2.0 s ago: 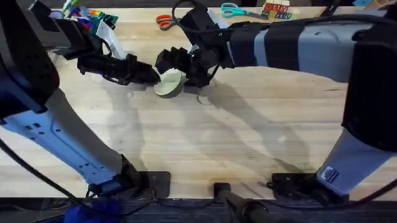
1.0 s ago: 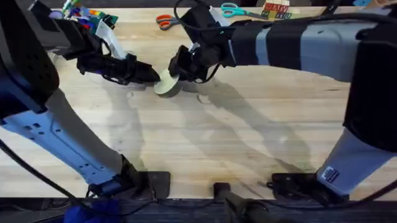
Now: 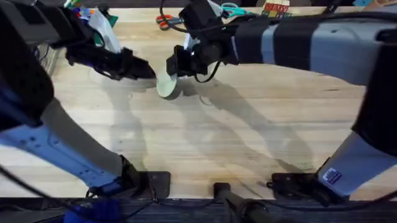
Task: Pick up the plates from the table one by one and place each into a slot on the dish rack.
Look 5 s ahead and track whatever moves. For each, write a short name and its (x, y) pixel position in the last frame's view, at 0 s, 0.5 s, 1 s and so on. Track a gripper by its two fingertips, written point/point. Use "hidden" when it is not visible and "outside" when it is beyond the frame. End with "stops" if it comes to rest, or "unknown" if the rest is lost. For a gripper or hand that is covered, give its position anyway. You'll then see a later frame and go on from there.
pale green plate: (167, 82) (174, 66) (201, 43) (241, 25) (282, 12) (298, 8) (308, 6) (317, 3) (326, 1) (321, 1) (317, 2)
robot's left gripper: (154, 75)/(154, 75) (139, 53)/(139, 53) (124, 67)/(124, 67) (117, 89)/(117, 89) (107, 89)/(118, 89) (92, 87)/(134, 89) stops
robot's right gripper: (173, 73)/(173, 73) (179, 58)/(179, 58) (201, 30)/(201, 30) (247, 14)/(247, 14) outside outside outside outside outside outside outside

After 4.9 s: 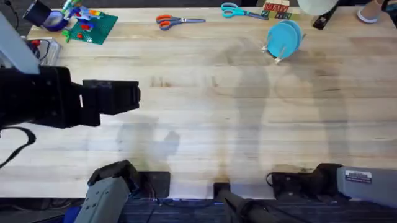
pale green plate: (318, 2) (314, 3) (311, 5) (305, 12) (302, 17) (300, 20) (298, 24) (297, 26) (296, 28) (292, 32) (292, 32)
robot's right gripper: outside outside outside outside (308, 8)/(308, 8) (305, 14)/(305, 14) (304, 17)/(304, 17) (301, 21)/(301, 21) (301, 21)/(301, 21) (300, 22)/(303, 19) (305, 18)/(308, 15)

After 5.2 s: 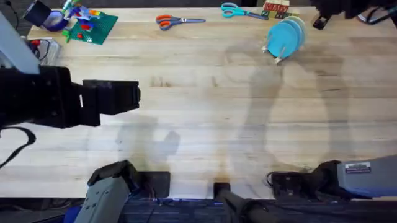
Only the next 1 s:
robot's right gripper: (319, 3)/outside outside (296, 35)/(323, 18)

